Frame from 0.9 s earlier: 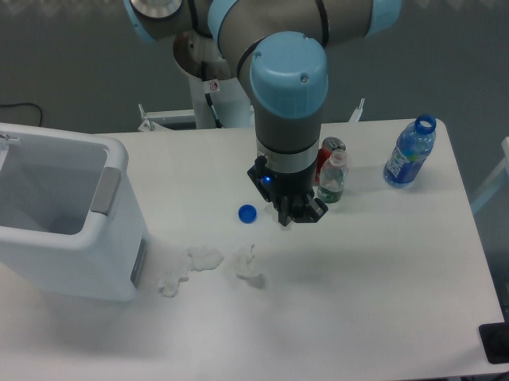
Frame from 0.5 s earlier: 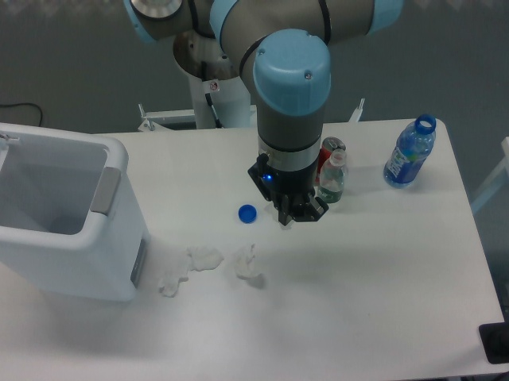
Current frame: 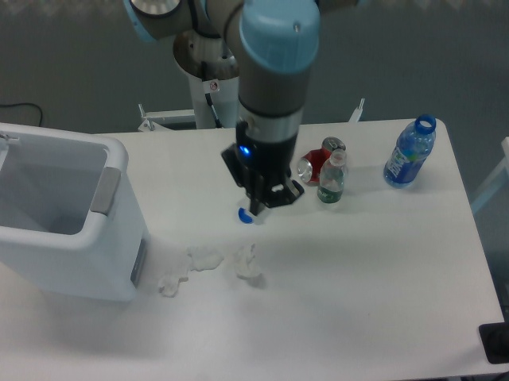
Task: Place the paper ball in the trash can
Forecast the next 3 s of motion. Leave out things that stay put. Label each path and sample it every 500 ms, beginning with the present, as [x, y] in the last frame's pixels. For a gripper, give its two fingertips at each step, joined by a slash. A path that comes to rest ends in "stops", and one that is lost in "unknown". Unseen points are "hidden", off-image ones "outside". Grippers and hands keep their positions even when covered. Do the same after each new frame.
white crumpled paper ball: [255, 209] [188, 174] [122, 148] [52, 163] hidden hidden hidden
gripper: [259, 211]/[259, 211] [190, 167]/[190, 167] [127, 132]/[127, 132] [39, 148]/[39, 148] [35, 169]/outside [98, 184]/[58, 155] [236, 221]/[189, 195]

